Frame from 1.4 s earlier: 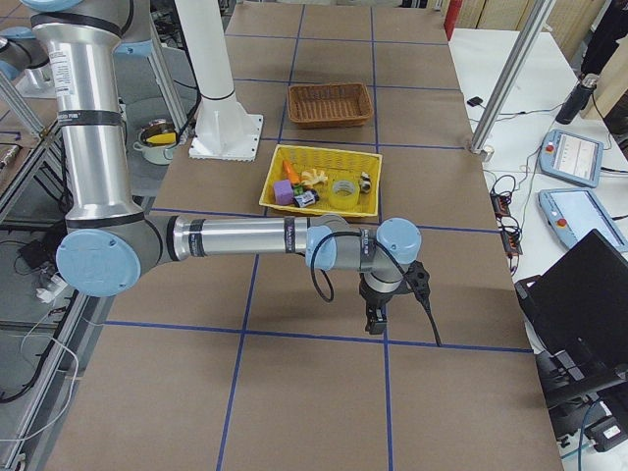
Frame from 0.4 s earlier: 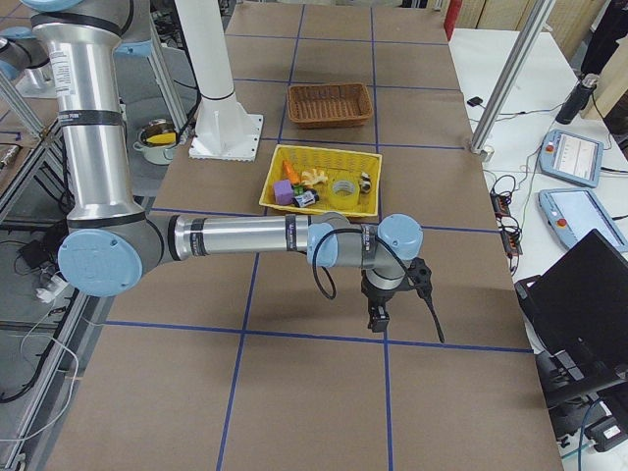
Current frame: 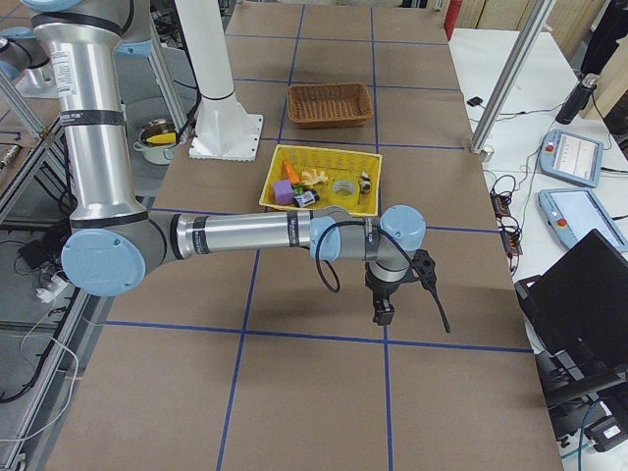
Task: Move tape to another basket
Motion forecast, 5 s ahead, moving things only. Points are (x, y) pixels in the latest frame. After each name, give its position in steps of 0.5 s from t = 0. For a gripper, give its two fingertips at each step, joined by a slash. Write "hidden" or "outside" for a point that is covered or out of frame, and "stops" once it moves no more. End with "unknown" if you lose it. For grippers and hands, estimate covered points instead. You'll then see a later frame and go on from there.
yellow tape roll: (343, 192) (343, 192) (343, 192) (343, 192) (343, 192) (343, 192) (343, 192) (343, 192) (349, 173) (356, 151) (362, 129)
robot's left gripper: outside outside outside outside outside/(354, 1) outside/(354, 1) outside/(354, 1) outside/(354, 2) outside/(354, 1) outside/(360, 2) (370, 3)/(369, 7)
robot's right gripper: (370, 285)/(378, 317) (388, 245)/(400, 274) (392, 192)/(404, 216) (375, 174)/(388, 195) (359, 180)/(371, 200) (349, 183)/(362, 203) (342, 189)/(353, 207) (344, 197)/(349, 205) (351, 185)/(354, 189) (360, 153)/(362, 158) (360, 131)/(362, 136)

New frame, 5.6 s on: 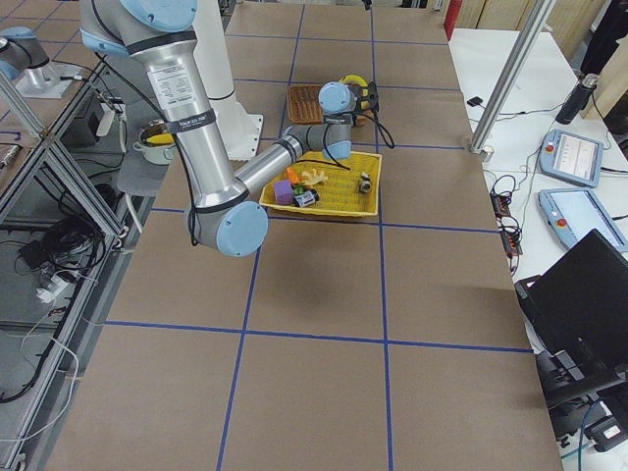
yellow tape roll: (353, 91) (336, 70) (319, 49) (310, 35) (311, 30) (312, 26) (313, 24) (312, 25) stops
robot's left gripper: (366, 10)/(368, 5) (363, 11)/outside (342, 26)/(348, 8) (330, 19)/outside (320, 8)/outside (318, 9)/outside (314, 13)/outside (311, 16)/outside (308, 20)/outside (304, 25)/outside (305, 23)/(314, 2)
robot's right gripper: (353, 104)/(354, 110) (340, 78)/(341, 85) (321, 56)/(321, 63) (307, 45)/(308, 51) (310, 40)/(310, 46) stops

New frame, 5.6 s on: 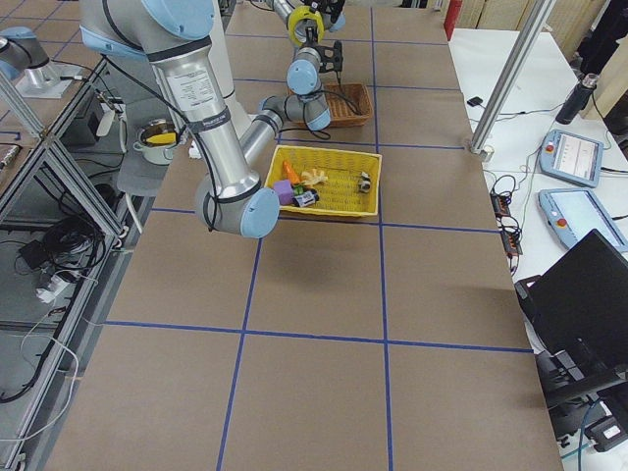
yellow tape roll: (305, 27) (309, 31) (325, 42) (330, 55) (331, 65) (333, 73) (335, 79) (335, 86) (333, 93) (333, 98) (333, 101)
robot's left gripper: (307, 18)/(310, 12) (310, 23)/(312, 17) (329, 38)/(331, 33) (330, 59)/(332, 57) (331, 71)/(332, 71) (332, 78)/(332, 78) (333, 84)/(333, 86) (330, 93)/(330, 95) (328, 101)/(327, 103) (334, 92)/(331, 100) (346, 58)/(341, 69)
robot's right gripper: (315, 27)/(317, 53) (322, 42)/(325, 70) (360, 85)/(365, 114) (389, 116)/(397, 145) (418, 142)/(430, 169) (428, 182)/(448, 206) (420, 217)/(443, 240) (403, 235)/(423, 260) (385, 230)/(401, 256) (380, 230)/(396, 256) (378, 235)/(393, 262)

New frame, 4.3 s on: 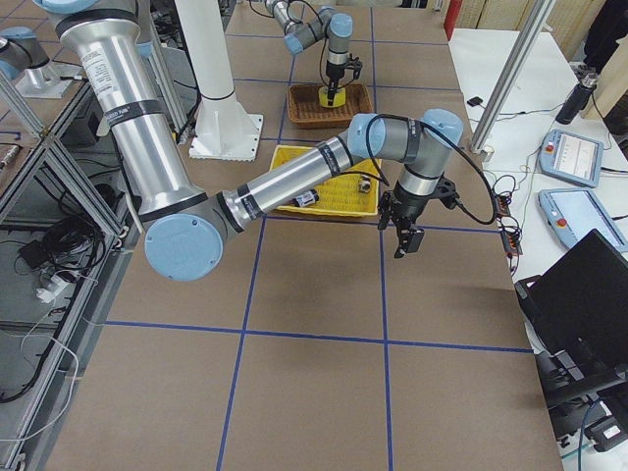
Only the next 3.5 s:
robot's left gripper: (330, 100)/(328, 104) (340, 73)/(335, 84) (356, 34)/(351, 45) (357, 4)/(353, 13) outside outside stops
robot's right gripper: (381, 230)/(397, 256) (380, 231)/(395, 258) (372, 243)/(387, 272) (369, 251)/(384, 280) (362, 273)/(375, 304) (354, 307)/(366, 339) (355, 302)/(364, 335) (355, 300)/(364, 333)

